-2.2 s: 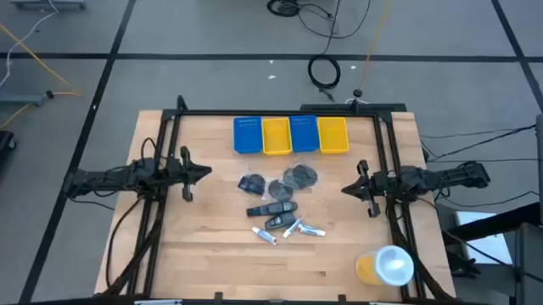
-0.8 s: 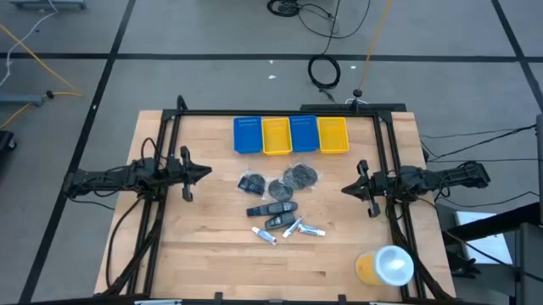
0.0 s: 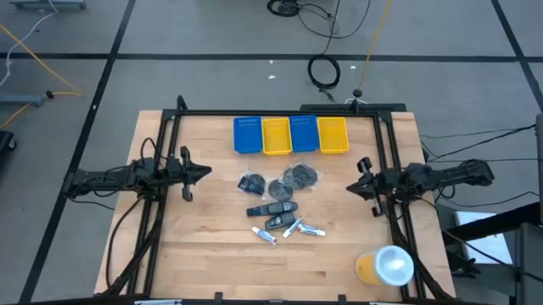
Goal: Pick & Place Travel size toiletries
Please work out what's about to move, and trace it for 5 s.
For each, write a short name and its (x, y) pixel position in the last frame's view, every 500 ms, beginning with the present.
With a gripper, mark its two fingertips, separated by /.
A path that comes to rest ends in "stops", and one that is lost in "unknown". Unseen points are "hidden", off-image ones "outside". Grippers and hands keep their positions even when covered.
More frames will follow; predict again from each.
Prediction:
small white toothpaste tube: (311, 230) (311, 230) (311, 230) (311, 230) (311, 229) (311, 207) (311, 177) hidden hidden hidden hidden
robot's left gripper: (212, 168)/(212, 170) (212, 167)/(212, 168) (219, 176)/(219, 177) (232, 187)/(232, 188) (253, 193)/(253, 194) (256, 189)/(257, 190) (253, 184)/(254, 185) (253, 184)/(253, 185) stops
robot's right gripper: (345, 189)/(345, 189) (314, 199)/(314, 197) (308, 227)/(305, 213) (310, 236)/(309, 222) (311, 236)/(311, 227) (312, 218)/(312, 216) (323, 154)/(324, 153) (332, 135)/(334, 135) (330, 134)/(331, 133) (328, 134)/(332, 134) (322, 129)/(328, 126)

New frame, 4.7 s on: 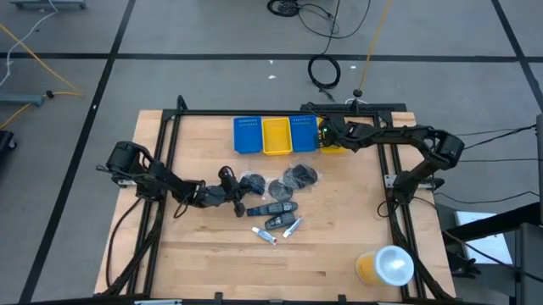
dark navy squeeze tube: (251, 187) hidden hidden hidden hidden hidden hidden (249, 138) stops
robot's left gripper: (253, 187)/(253, 188) (253, 188)/(254, 189) (258, 191)/(258, 200) (256, 178)/(256, 194) (258, 184)/(257, 195) (258, 187)/(258, 190) (257, 142)/(259, 145) (248, 128)/(251, 129) (246, 129)/(251, 131) (247, 129)/(256, 133) (254, 143)/(260, 151)
robot's right gripper: (328, 133)/(333, 132) (306, 149)/(310, 145) (292, 196)/(293, 191) (290, 202)/(291, 198) stops

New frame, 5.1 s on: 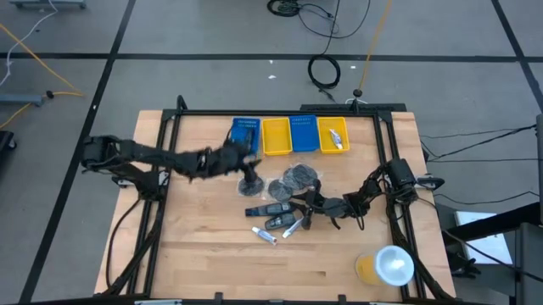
round dark pad in clear wrapper: (305, 175) (305, 175) (305, 175) (307, 173) (310, 170) (311, 169) (310, 165) (307, 171) (305, 155) (303, 138) (304, 136)
robot's left gripper: (255, 152)/(261, 160) (256, 174)/(261, 181) (253, 174)/(259, 181) stops
robot's right gripper: (289, 202)/(291, 197) (291, 198)/(294, 188) (297, 188)/(301, 175) (302, 185)/(303, 175) (309, 176)/(311, 169) (311, 179)/(314, 168) (315, 172)/(317, 168) (313, 169)/(313, 169) (308, 135)/(308, 135) stops

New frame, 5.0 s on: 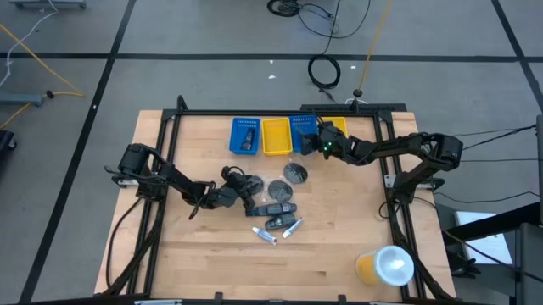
short dark gray bottle: (280, 221) (280, 221) (280, 221) (280, 221) (280, 221) (279, 222) (284, 217) (290, 196) (279, 151) (276, 139) (275, 137)
robot's left gripper: (253, 176)/(258, 184) (253, 177)/(258, 184) (253, 176)/(258, 184) (253, 177)/(258, 184) (253, 177)/(259, 184) (253, 177)/(259, 184) (254, 178)/(259, 186) (244, 178)/(250, 185) (237, 172)/(244, 178) stops
robot's right gripper: (304, 134)/(307, 134) (310, 130)/(316, 128) (295, 153)/(297, 150) (291, 212)/(290, 202) (287, 227)/(287, 211) (282, 229)/(282, 214) (286, 221)/(287, 210) (295, 199)/(298, 189) (280, 151)/(287, 145) (273, 132)/(282, 128) (274, 134)/(283, 131)

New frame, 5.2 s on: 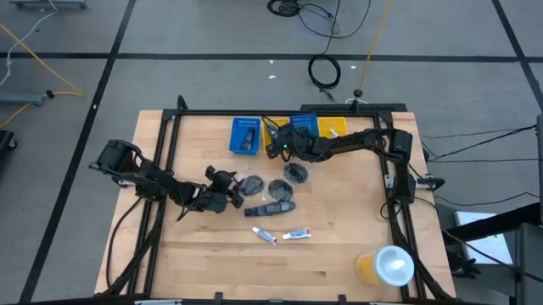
robot's right gripper: (273, 138)/(281, 134) (273, 139)/(282, 135) (269, 136)/(280, 131) (280, 164)/(283, 158) (275, 152)/(275, 152) (273, 153)/(273, 153) (342, 133)/(342, 133) (353, 135)/(353, 135) (339, 134)/(339, 134) (338, 130)/(338, 130) (306, 177)/(306, 175)

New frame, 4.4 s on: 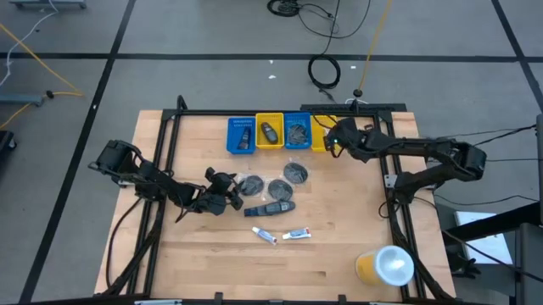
round dark pad in clear wrapper: (295, 173) (295, 173) (295, 173) (294, 172) (297, 170) (298, 141) (296, 131) stops
robot's right gripper: (342, 129)/(342, 129) (307, 168)/(307, 168) (297, 187)/(300, 176) (296, 184)/(298, 175) (298, 175)/(298, 174) (299, 139)/(299, 139) (295, 125)/(295, 125) (296, 125)/(296, 125) (296, 127)/(297, 126) (288, 129)/(294, 125) (290, 129)/(290, 128)

